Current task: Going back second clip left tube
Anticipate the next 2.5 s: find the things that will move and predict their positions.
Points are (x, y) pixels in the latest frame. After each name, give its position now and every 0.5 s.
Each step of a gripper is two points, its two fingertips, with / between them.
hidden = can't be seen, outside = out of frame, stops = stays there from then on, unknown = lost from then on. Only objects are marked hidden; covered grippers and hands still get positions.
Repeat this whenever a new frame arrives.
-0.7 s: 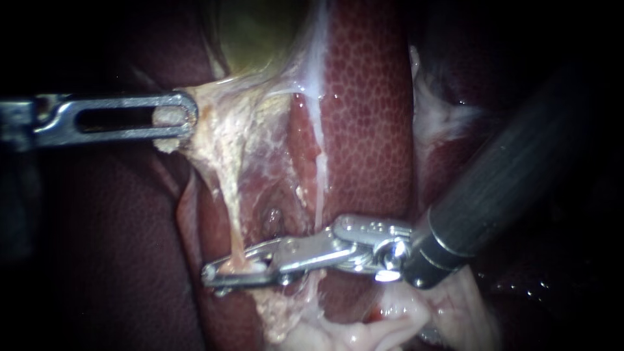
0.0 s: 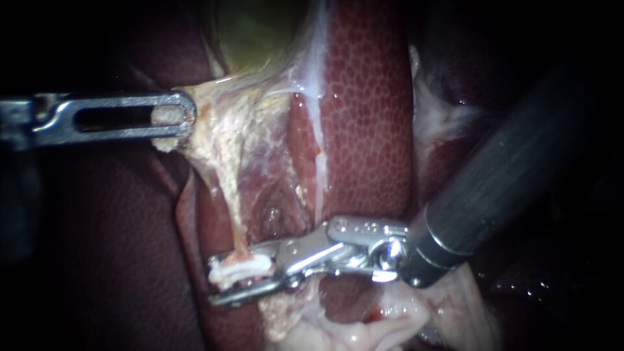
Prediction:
white surgical clip: (240, 270) (243, 267) (245, 265) (250, 264) (273, 263) (281, 263)
gallbladder neck with pale duct: (222, 138) (221, 138) (220, 138) (225, 138) (255, 145) (266, 148)
left gripper: (195, 110)/(191, 122) (193, 110)/(189, 122) (191, 110)/(188, 122) (198, 111)/(194, 123) (242, 124)/(238, 135) (259, 129)/(255, 139)
right gripper: (211, 263)/(212, 301) (275, 222)/(279, 270) (339, 181)/(345, 238) (373, 168)/(383, 231) (374, 169)/(384, 233) (372, 171)/(382, 236)

